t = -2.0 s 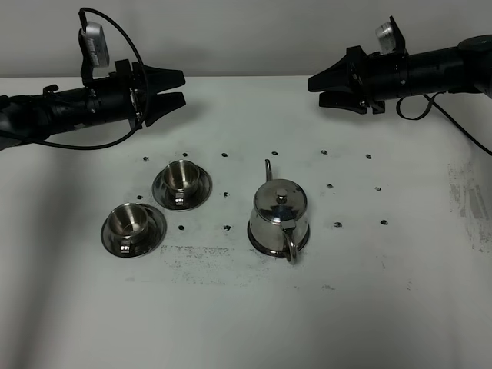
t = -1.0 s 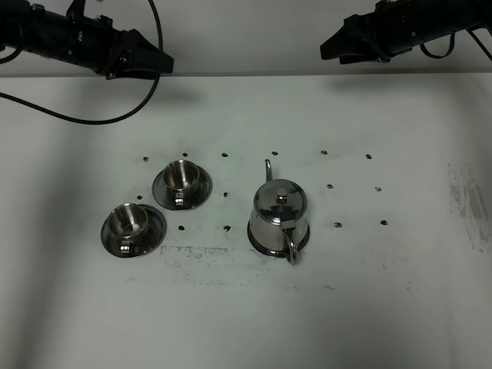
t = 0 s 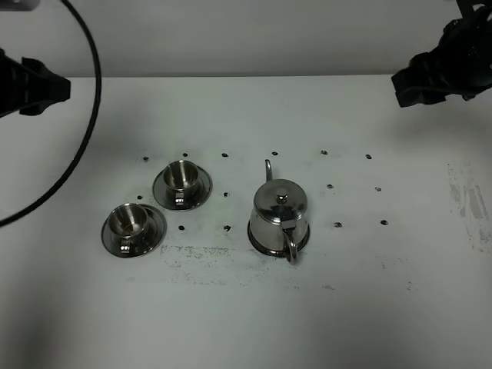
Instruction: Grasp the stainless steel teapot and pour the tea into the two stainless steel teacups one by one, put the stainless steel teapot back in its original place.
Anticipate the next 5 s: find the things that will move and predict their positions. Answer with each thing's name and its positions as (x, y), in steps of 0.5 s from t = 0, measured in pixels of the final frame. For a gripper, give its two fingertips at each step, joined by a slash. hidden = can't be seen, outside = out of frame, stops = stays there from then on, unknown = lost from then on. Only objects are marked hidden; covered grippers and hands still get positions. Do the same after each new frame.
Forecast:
right gripper: (401, 102)/(397, 87) (411, 142)/(407, 125) (421, 182)/(417, 163) (429, 214)/(425, 194) (430, 216)/(426, 196) (430, 214)/(426, 194) (429, 212)/(426, 192) (386, 231)/(388, 208) (323, 259)/(332, 234) (278, 277)/(293, 249) (267, 277)/(282, 250)

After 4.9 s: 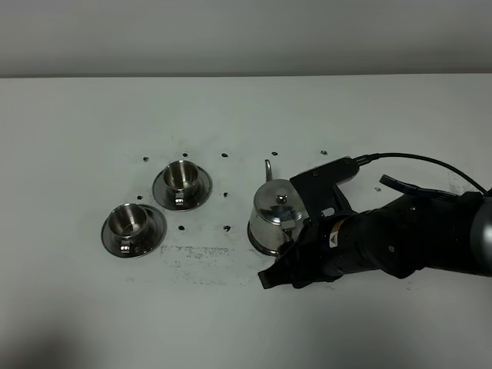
right gripper: (267, 278)/(282, 250) (269, 277)/(284, 249) (277, 271)/(294, 242) (291, 265)/(306, 237) (301, 266)/(315, 235) (305, 265)/(318, 233) (314, 255)/(321, 220) (317, 242)/(320, 208) (313, 237)/(316, 207) (310, 239)/(314, 210) (307, 240)/(314, 215)

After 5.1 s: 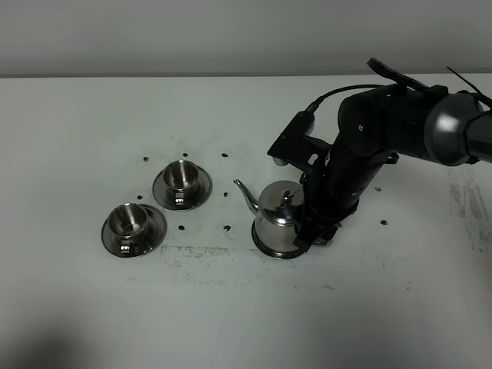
stainless steel teapot: (284, 216) (283, 214) (280, 211) (270, 193) (242, 183) (211, 185) (193, 190) (188, 194) (187, 195) stops
right gripper: (306, 240)/(314, 216) (308, 233)/(314, 221) (307, 228)/(311, 220) (299, 212)/(303, 204) (274, 201)/(277, 193) (244, 199)/(247, 192) (227, 201)/(229, 193) (221, 203)/(223, 195) (219, 202)/(221, 194) (218, 202)/(219, 194) (216, 200)/(217, 192)

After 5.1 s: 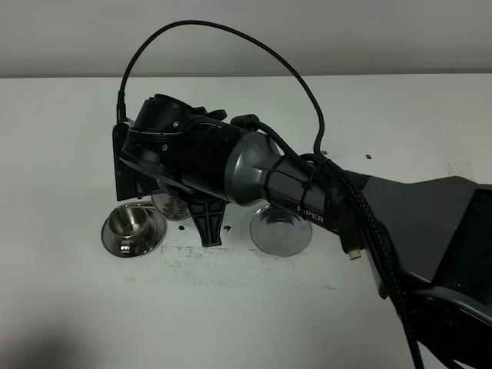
stainless steel teapot: (184, 194) (184, 192) (183, 190) (183, 188) (184, 188) (183, 185) (182, 184) (180, 183) stops
right gripper: (215, 199)/(217, 191) (215, 194)/(216, 186) (213, 190)/(214, 183) (212, 188)/(213, 180) (213, 187)/(213, 179) (211, 184)/(211, 176) (210, 181)/(210, 173) (207, 179)/(207, 171) (205, 178)/(205, 170) stops

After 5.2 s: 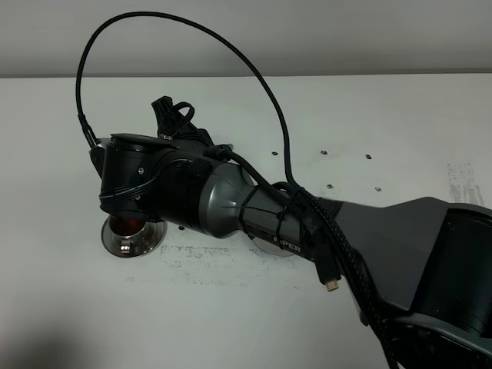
stainless steel teapot: (178, 181) (178, 181) (181, 178) (174, 198) (166, 217) (159, 236) (166, 247) (179, 243) (212, 193) (245, 148) (243, 137)
right gripper: (204, 175)/(204, 168) (204, 176)/(204, 168) (209, 175)/(209, 168) (204, 200)/(205, 192) (198, 225)/(200, 217) (193, 250)/(196, 241) (199, 258)/(202, 250) (211, 252)/(214, 244) (244, 199)/(246, 191) (277, 149)/(277, 141) (275, 135)/(275, 127)

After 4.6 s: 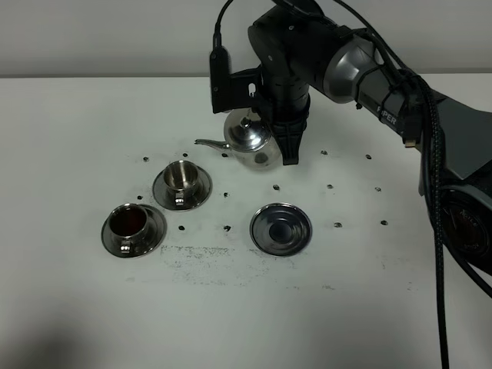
stainless steel teapot: (251, 138) (241, 137) (236, 138) (233, 135) (229, 132) (227, 129) (227, 127) (227, 126) (226, 127) (224, 126) (222, 124)
right gripper: (284, 139)/(284, 131) (273, 134)/(273, 126) (267, 131)/(265, 124) (260, 125)/(259, 118) (254, 120)/(253, 112) (250, 115)/(248, 108) (249, 113)/(248, 106) (249, 112)/(248, 105) (248, 113)/(246, 105) (244, 111)/(242, 103) (242, 109)/(241, 102)

